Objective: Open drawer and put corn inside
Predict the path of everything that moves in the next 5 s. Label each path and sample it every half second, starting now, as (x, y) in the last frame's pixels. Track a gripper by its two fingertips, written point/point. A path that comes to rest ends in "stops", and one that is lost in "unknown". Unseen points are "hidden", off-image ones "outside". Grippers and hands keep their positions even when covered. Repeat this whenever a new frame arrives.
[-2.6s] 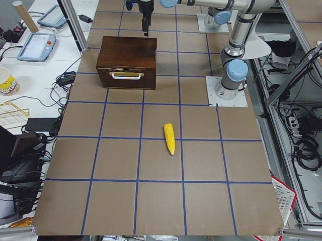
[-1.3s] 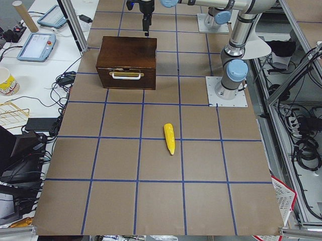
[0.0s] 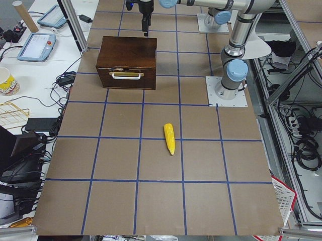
robot's left gripper: (147, 37)/(149, 27) (147, 37)/(149, 27) (147, 37)/(149, 27) (147, 37)/(149, 27) (146, 38)/(148, 28) (145, 38)/(147, 29) (144, 39)/(147, 29) (145, 40)/(147, 30) (147, 42)/(149, 32) (143, 47)/(145, 37) (131, 63)/(134, 52)

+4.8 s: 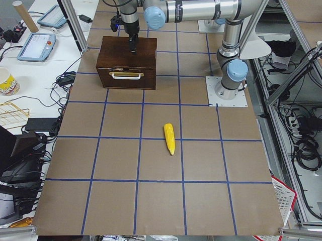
robot's left gripper: (135, 55)/(137, 44) (125, 78)/(127, 66) (122, 89)/(124, 75) (125, 90)/(126, 77) (127, 90)/(128, 77) (128, 90)/(128, 77) (128, 92)/(129, 78) (129, 92)/(129, 79) (128, 93)/(129, 79) (127, 94)/(128, 80) (127, 96)/(128, 82)

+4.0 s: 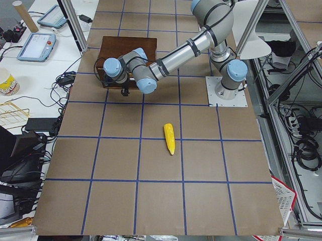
wooden drawer with white handle: (127, 69) (127, 70) (126, 72) (126, 74) (126, 77) (126, 79) (125, 82) stops
robot's left gripper: (128, 93)/(129, 79) (127, 94)/(128, 80) (127, 96)/(128, 82) (127, 99)/(128, 85) (127, 102)/(127, 88) (127, 105)/(127, 91) (127, 107)/(127, 93) (127, 109)/(127, 94) (125, 107)/(125, 93) (129, 108)/(131, 94) (145, 113)/(150, 99)

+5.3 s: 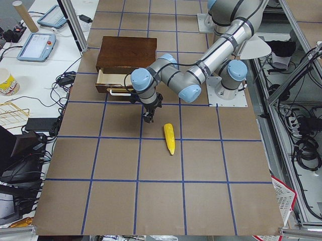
yellow corn cob: (170, 139) (170, 139) (170, 139) (170, 139) (170, 139) (169, 139) (169, 139) (169, 139) (167, 139) (163, 138) (152, 124)
robot's left gripper: (152, 121)/(159, 107) (158, 135)/(169, 124) (161, 138)/(175, 131) (161, 134)/(176, 130) (161, 133)/(175, 130) (162, 135)/(177, 133) (163, 137)/(176, 135) (165, 137)/(172, 136) (165, 137)/(169, 137) (159, 136)/(163, 135) (146, 118)/(150, 117)

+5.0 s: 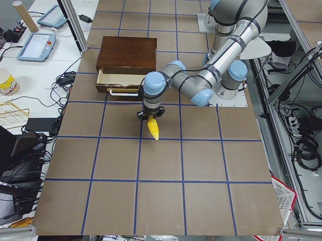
yellow corn cob: (152, 125) (139, 93) (131, 79) (127, 76) (124, 74) (123, 76) (124, 75) (124, 78) (124, 80) stops
robot's left gripper: (146, 119)/(151, 118) (134, 91)/(137, 89) (126, 79)/(128, 76) (122, 77)/(123, 74) (121, 79)/(122, 75) (121, 81)/(122, 78) (122, 80)/(122, 76) (121, 80)/(122, 69) (125, 68)/(126, 58) (136, 50)/(138, 40) (145, 36)/(148, 26)

